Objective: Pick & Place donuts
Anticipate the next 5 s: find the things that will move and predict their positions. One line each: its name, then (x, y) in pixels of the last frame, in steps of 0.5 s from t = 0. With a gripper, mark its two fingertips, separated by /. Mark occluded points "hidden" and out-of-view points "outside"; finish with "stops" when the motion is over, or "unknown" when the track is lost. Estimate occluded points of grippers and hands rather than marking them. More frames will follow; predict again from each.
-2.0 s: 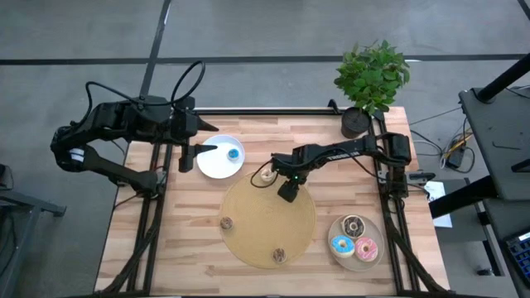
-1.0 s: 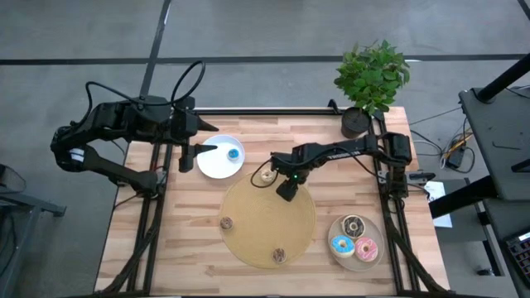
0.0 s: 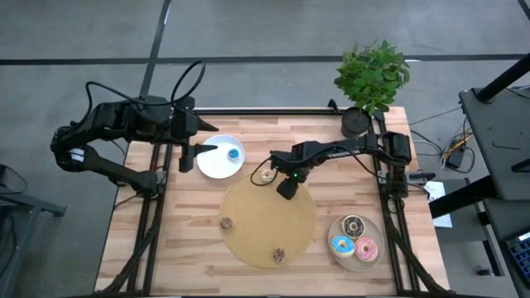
robot's right gripper: (290, 188)/(294, 182) (290, 189)/(294, 183) (289, 189)/(294, 183) (288, 188)/(293, 183) (289, 189)/(294, 183) (291, 189)/(295, 184) (291, 187)/(293, 185) (278, 181)/(280, 178) (268, 165)/(271, 162) (263, 162)/(266, 160) (258, 158)/(260, 156)

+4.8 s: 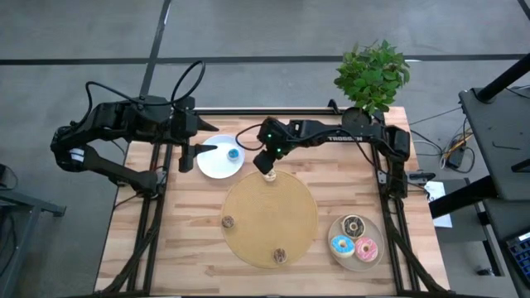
robot's right gripper: (259, 160)/(261, 158) (253, 157)/(255, 155) (233, 157)/(235, 155) (230, 159)/(232, 156) (232, 162)/(234, 159) (232, 161)/(236, 157) (234, 164)/(239, 158) (233, 164)/(239, 157) (232, 165)/(240, 156) (234, 161)/(240, 152) (236, 161)/(243, 153)

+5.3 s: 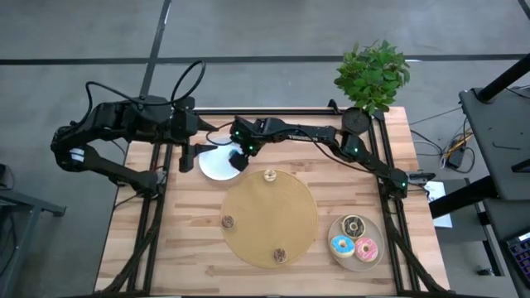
robot's left gripper: (218, 131)/(219, 145) (206, 141)/(206, 154) (204, 151)/(204, 163) (204, 151)/(208, 161) (210, 155)/(216, 160) (216, 156)/(221, 156) (218, 159)/(223, 158) (222, 158)/(227, 157) stops
robot's right gripper: (236, 162)/(243, 154) (230, 160)/(236, 153) (229, 159)/(234, 153) stops

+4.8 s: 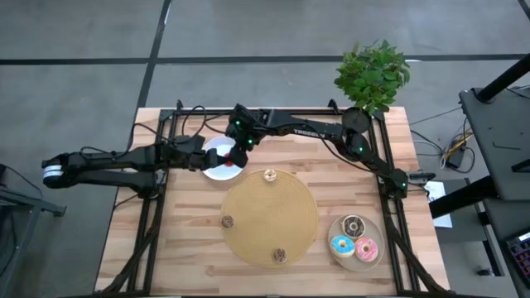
robot's right gripper: (229, 160)/(232, 152) (228, 159)/(231, 151) (228, 159)/(231, 151) (228, 159)/(231, 151) (229, 159)/(233, 151) (230, 158)/(234, 150) (234, 156)/(237, 147) (245, 160)/(248, 151) (251, 158)/(254, 149) (251, 159)/(255, 150) (256, 155)/(258, 145)

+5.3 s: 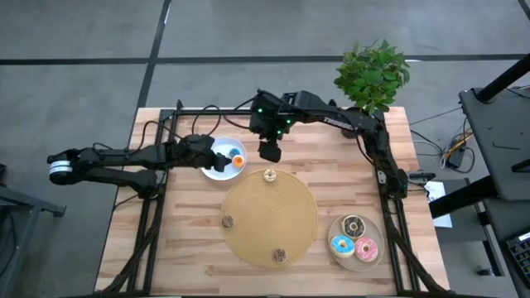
robot's left gripper: (229, 159)/(232, 160) (229, 163)/(234, 167) (231, 183)/(232, 188) (230, 198)/(228, 206) (231, 198)/(230, 206) (232, 195)/(231, 203) (233, 191)/(233, 199) (234, 183)/(236, 191) stops
robot's right gripper: (259, 151)/(260, 140) (265, 150)/(267, 139) (268, 167)/(270, 156) (271, 181)/(272, 169) (274, 190)/(275, 179) (280, 181)/(285, 170) (287, 172)/(294, 164) (285, 175)/(293, 171) (280, 174)/(289, 172) (271, 178)/(279, 177) (272, 175)/(280, 174)

